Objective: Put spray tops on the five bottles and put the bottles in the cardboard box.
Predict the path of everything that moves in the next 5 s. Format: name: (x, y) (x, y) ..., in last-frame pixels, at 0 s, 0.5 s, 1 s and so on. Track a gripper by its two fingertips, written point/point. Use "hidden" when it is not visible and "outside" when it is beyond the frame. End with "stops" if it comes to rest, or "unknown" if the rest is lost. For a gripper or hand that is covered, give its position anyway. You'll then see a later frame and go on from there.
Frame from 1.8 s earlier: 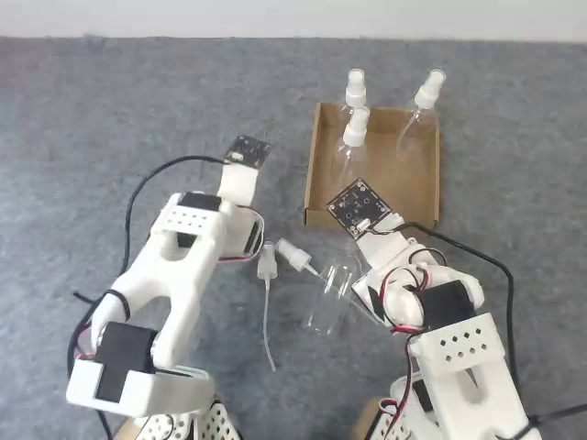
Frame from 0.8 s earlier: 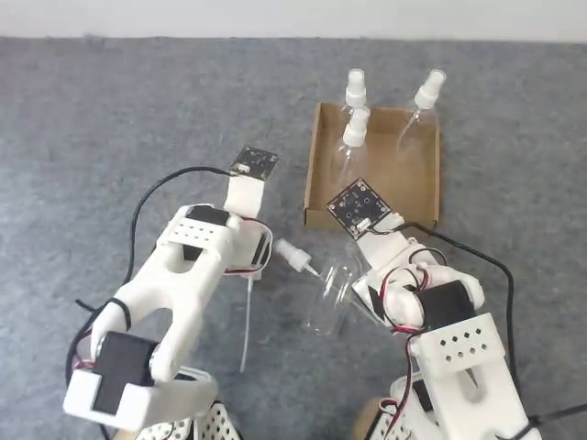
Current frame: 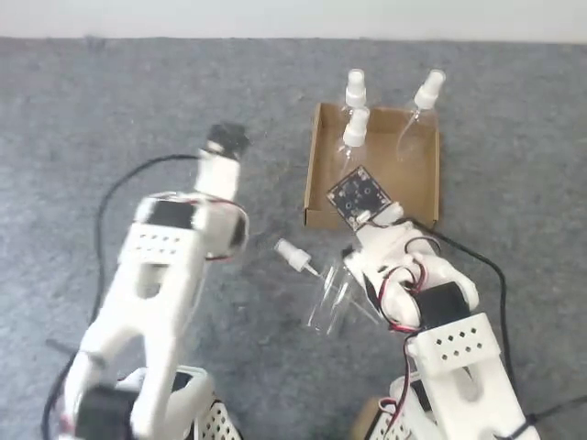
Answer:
white spray top with tube: (202, 275) (175, 215) (174, 168) (207, 179) (222, 190) (234, 200) (261, 207) (284, 214) (291, 217) (303, 211) (316, 204)
clear plastic bottle: hidden hidden (266, 290) (270, 286) (275, 282) (281, 275) (292, 263) (300, 252) (300, 249) (312, 244) (324, 239)
left gripper: (204, 233)/(220, 236) (151, 169)/(179, 168) (135, 115)/(170, 111) (178, 122)/(206, 121) (196, 133)/(222, 132) (205, 143)/(233, 138) (238, 159)/(265, 159) (246, 169)/(280, 173) (176, 159)/(237, 164) (182, 166)/(240, 170) (188, 172)/(244, 176)
right gripper: (345, 254)/(376, 235) (278, 276)/(304, 247) (224, 293)/(246, 258) (229, 286)/(251, 251) (235, 277)/(258, 243) (242, 269)/(269, 239) (257, 261)/(282, 226) (269, 250)/(295, 215) (269, 235)/(304, 210) (281, 229)/(318, 205) (292, 223)/(332, 201)

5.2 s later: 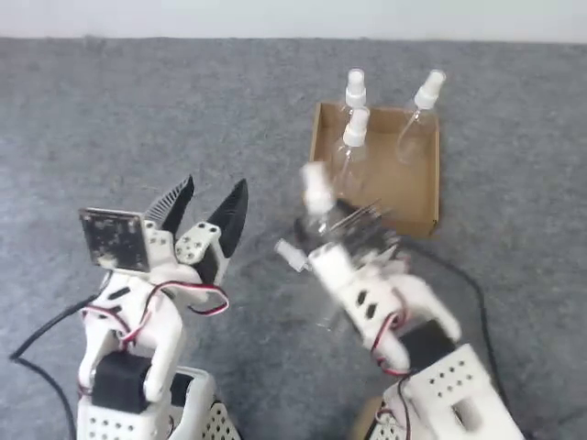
white spray top with tube: (321, 202) (344, 132) (322, 131) (332, 158) (432, 130) (446, 121) (427, 123) (415, 127) (412, 134) (411, 137) hidden
clear plastic bottle: (328, 236) (344, 172) (325, 175) (336, 200) (422, 165) (433, 158) (418, 158) (408, 160) (404, 166) (403, 169) hidden
left gripper: (191, 175)/(245, 179) (250, 198)/(301, 217) (273, 204)/(325, 233) (275, 203)/(326, 236) (261, 201)/(267, 203) stops
right gripper: (297, 221)/(338, 199) (313, 152)/(362, 139) (291, 156)/(339, 143) (298, 173)/(347, 165) (397, 133)/(442, 139) (414, 117)/(454, 126) (399, 122)/(439, 129) (390, 129)/(428, 134) (387, 138)/(424, 142) (388, 141)/(427, 146) (393, 140)/(436, 146)

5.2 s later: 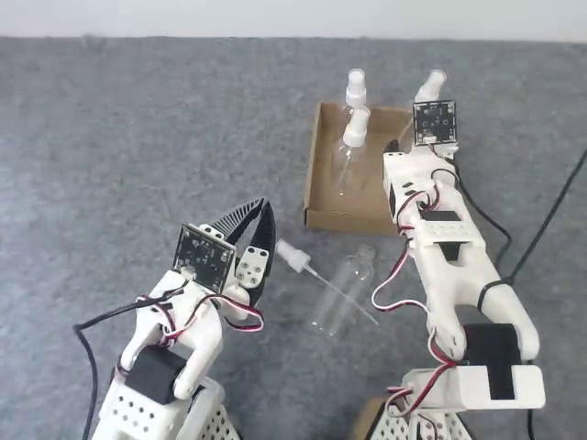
clear plastic bottle: (344, 291) (344, 291) (344, 291) (344, 291) (344, 291) (340, 291) (330, 284) (308, 265) (291, 245) (332, 255) (386, 277)
left gripper: (262, 199)/(268, 201) (262, 199)/(268, 201) (262, 199)/(268, 201) (237, 187)/(244, 188) (301, 255)/(334, 274) (323, 278)/(362, 306) (317, 273)/(350, 296) (295, 256)/(326, 272) (279, 238)/(312, 250) (317, 247)/(356, 262) (341, 255)/(393, 270)
right gripper: (395, 139)/(440, 147) (399, 130)/(446, 137) (396, 121)/(448, 126) (358, 213)/(408, 211) (459, 259)/(506, 263) (477, 270)/(523, 275) (476, 270)/(522, 276) (476, 270)/(522, 276) (474, 270)/(519, 274) (471, 269)/(515, 271) (471, 269)/(515, 271)

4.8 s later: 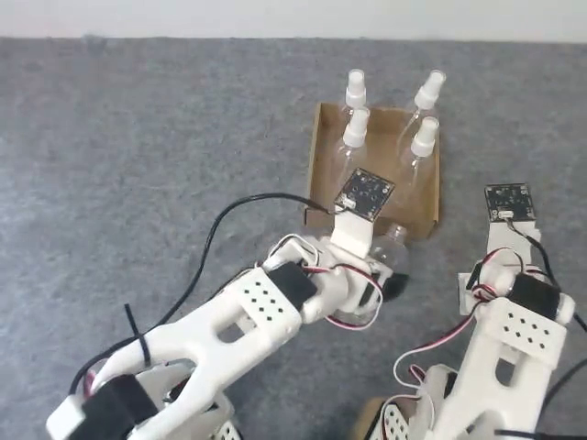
white spray top with tube: hidden (315, 281) (315, 281) (315, 281) (315, 281) (314, 282) (308, 287) (296, 294) (262, 257) stops
clear plastic bottle: (378, 271) (397, 286) stops
left gripper: (361, 262)/(405, 283) (310, 244)/(376, 250) (241, 232)/(305, 229) (244, 237)/(306, 232) (256, 250)/(276, 251) (254, 249)/(276, 250) (274, 269)/(301, 276) (252, 273)/(290, 284) (220, 237)/(260, 248) (211, 224)/(256, 231) (219, 236)/(260, 228)
right gripper: (471, 269)/(515, 271) (471, 269)/(515, 271) (449, 259)/(495, 262) (387, 258)/(431, 259) (384, 261)/(428, 264) (384, 261)/(428, 264) (386, 261)/(430, 264) (394, 261)/(437, 266) stops

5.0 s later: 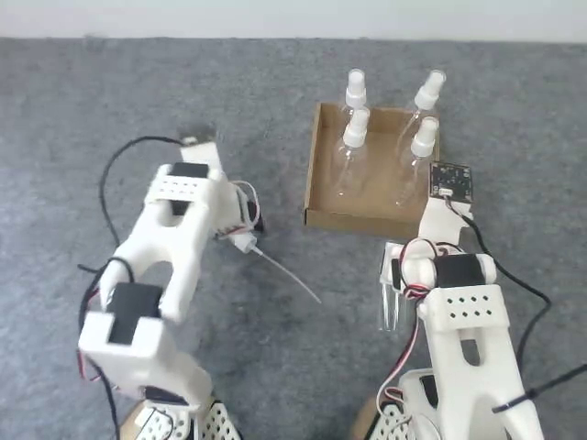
white spray top with tube: (263, 257) (242, 266) (237, 272) (230, 269) (220, 251) (218, 257) (217, 262) (217, 262) (204, 243) (171, 195) (169, 177)
clear plastic bottle: (393, 286) (393, 286) (393, 286) (393, 286) (393, 286) (393, 286) (393, 286) (388, 287) (366, 271) (316, 230) (288, 239)
left gripper: (219, 236)/(260, 228) (228, 232)/(256, 230) (238, 232)/(259, 237) (234, 228)/(250, 231) (219, 209)/(235, 211) (216, 216)/(233, 218) (214, 222)/(231, 224) (214, 222)/(231, 224) (195, 202)/(215, 202) (147, 153)/(175, 147) (132, 140)/(162, 131)
right gripper: (396, 263)/(439, 268) (396, 263)/(439, 268) (396, 263)/(439, 268) (396, 263)/(439, 267) (392, 265)/(435, 265) (380, 271)/(424, 268) (370, 276)/(412, 271) (365, 274)/(401, 267) (338, 259)/(375, 245) (287, 229)/(325, 208) (257, 244)/(290, 214)

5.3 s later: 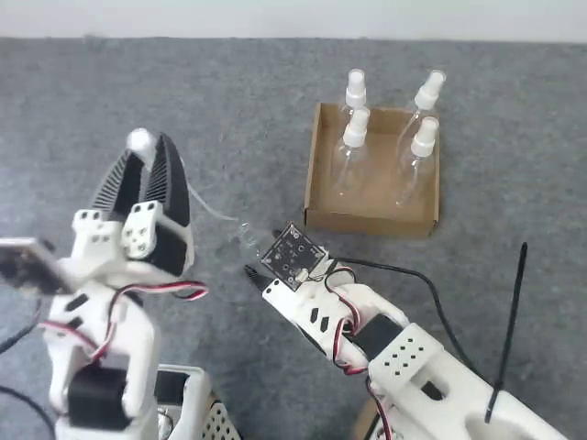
white spray top with tube: (178, 176) (199, 187) (224, 195) (255, 196) (274, 197) (275, 199) (274, 199) (276, 202) (288, 195) (313, 160) (326, 128)
clear plastic bottle: (278, 258) (275, 258) (274, 251) (283, 238) (294, 230) (293, 229) (293, 229) (294, 231) (304, 225) (323, 194) (330, 167)
left gripper: (132, 143)/(162, 133) (160, 148)/(187, 140) (192, 156)/(219, 151) (231, 158)/(258, 156) (243, 150)/(276, 151) (216, 142)/(261, 145) (198, 141)/(242, 143) (211, 139)/(254, 143) (203, 146)/(246, 148) (217, 179)/(263, 187) (272, 210)/(322, 235)
right gripper: (245, 266)/(274, 231) (243, 265)/(272, 230) (241, 257)/(269, 221) (249, 242)/(279, 204) (262, 230)/(296, 195) (261, 225)/(298, 192) (260, 225)/(297, 192) (262, 227)/(298, 195) (273, 220)/(311, 190) (293, 186)/(337, 164) (302, 157)/(349, 138)

